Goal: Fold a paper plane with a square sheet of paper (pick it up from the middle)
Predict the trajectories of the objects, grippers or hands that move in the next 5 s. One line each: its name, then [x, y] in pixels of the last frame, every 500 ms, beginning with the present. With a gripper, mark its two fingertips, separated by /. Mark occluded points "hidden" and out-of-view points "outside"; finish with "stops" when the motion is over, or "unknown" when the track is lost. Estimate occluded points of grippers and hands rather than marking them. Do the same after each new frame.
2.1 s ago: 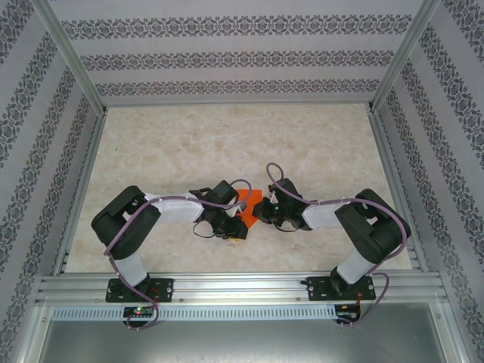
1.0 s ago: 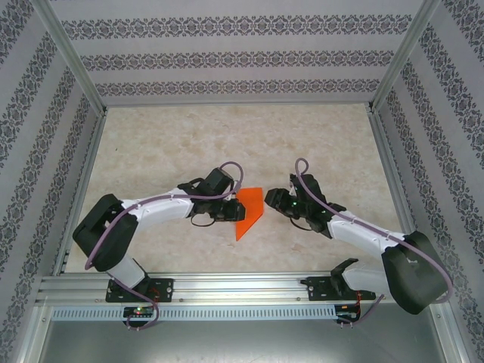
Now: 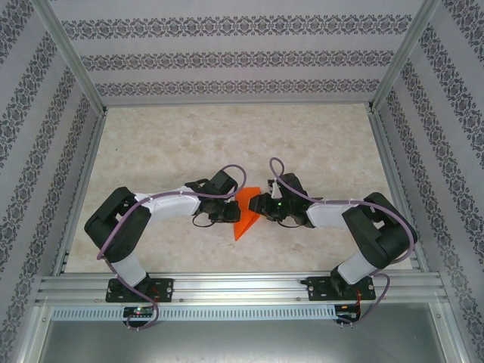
robot's left gripper: [234, 219]/[237, 219] [231, 219]/[235, 219] [223, 219]/[231, 219] [218, 220]/[226, 221] [212, 213]/[222, 215] [222, 213]/[232, 217] [231, 220]/[242, 227] [231, 224]/[242, 231] [231, 224]/[238, 229] stops
robot's right gripper: [247, 207]/[254, 211] [245, 212]/[250, 213] [246, 212]/[247, 213] [243, 213]/[244, 214] [244, 211]/[250, 214] [247, 212]/[252, 215] [245, 211]/[250, 213] [244, 207]/[249, 209] stops

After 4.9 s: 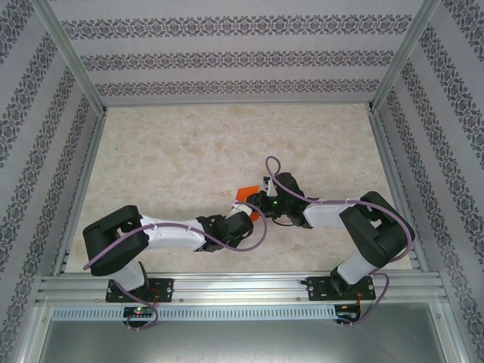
orange folded paper: [246, 208] [246, 209] [246, 211] [245, 213] [243, 215] stops
robot's left gripper: [231, 225]/[237, 229] [232, 226]/[233, 226] [234, 230]/[234, 230] [233, 231]/[233, 231] [232, 231]/[233, 232] [230, 233]/[234, 234] [227, 235]/[231, 236] [226, 233]/[232, 234] [227, 235]/[228, 236] stops
robot's right gripper: [244, 205]/[247, 207] [244, 206]/[249, 209] [254, 198]/[264, 203] [255, 209]/[260, 211] [234, 213]/[236, 214] stops

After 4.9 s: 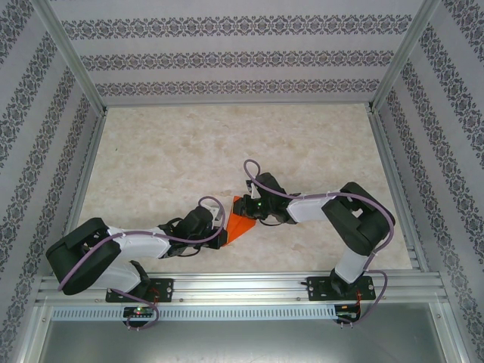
robot's left gripper: [226, 237]/[227, 237] [226, 237]/[227, 237] [227, 237]/[227, 237] [227, 237]/[227, 237] [218, 238]/[224, 239] [227, 229]/[232, 229] [230, 233]/[233, 233] [228, 240]/[232, 239] [226, 243]/[230, 243] [226, 230]/[231, 228] [230, 234]/[234, 232]

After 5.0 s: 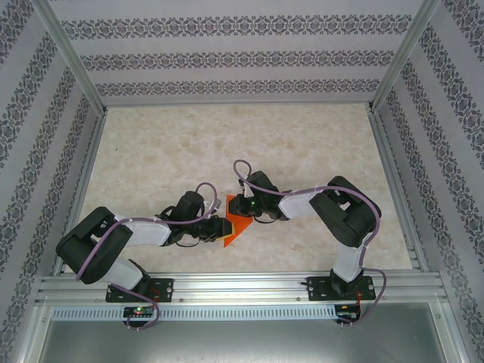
robot's left gripper: [230, 234]/[234, 232] [224, 239]/[229, 236] [226, 228]/[231, 226] [230, 228]/[235, 226] [228, 233]/[233, 230] [226, 238]/[230, 236] [222, 244]/[227, 242] [218, 234]/[224, 232] [225, 228]/[230, 226] [226, 229]/[230, 227] [226, 229]/[227, 229]

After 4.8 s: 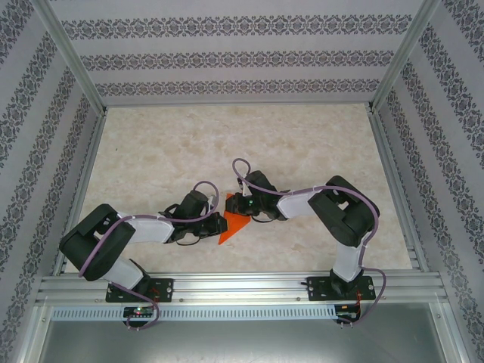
robot's right gripper: [225, 208]/[229, 209] [229, 210]/[230, 210] [226, 219]/[227, 219] [228, 218]/[229, 218] [234, 211]/[235, 212] [239, 203]/[241, 203] [247, 193]/[249, 194] [257, 179]/[260, 181] [238, 204]/[240, 205] [233, 211]/[235, 212] [233, 207]/[235, 208]

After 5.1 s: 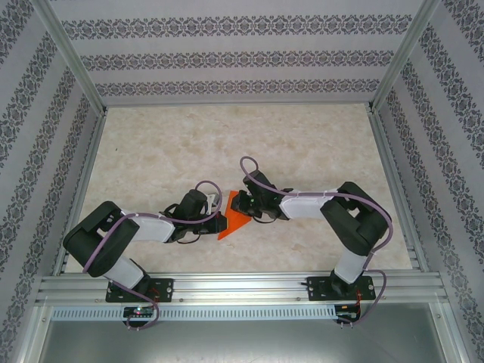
robot's left gripper: [226, 228]/[227, 228] [225, 227]/[229, 227] [227, 231]/[232, 229] [226, 235]/[231, 233] [220, 242]/[225, 239] [223, 228]/[228, 226] [226, 230]/[228, 229] [225, 230]/[227, 229] [220, 232]/[225, 230] [211, 217]/[221, 216] [207, 220]/[219, 220]
robot's right gripper: [232, 207]/[235, 208] [235, 208]/[237, 209] [235, 208]/[237, 209] [235, 208]/[237, 209] [235, 208]/[237, 209] [235, 208]/[237, 209] [235, 207]/[237, 208] [252, 191]/[254, 193] [249, 194]/[256, 197] [244, 213]/[253, 217] [246, 217]/[256, 222]

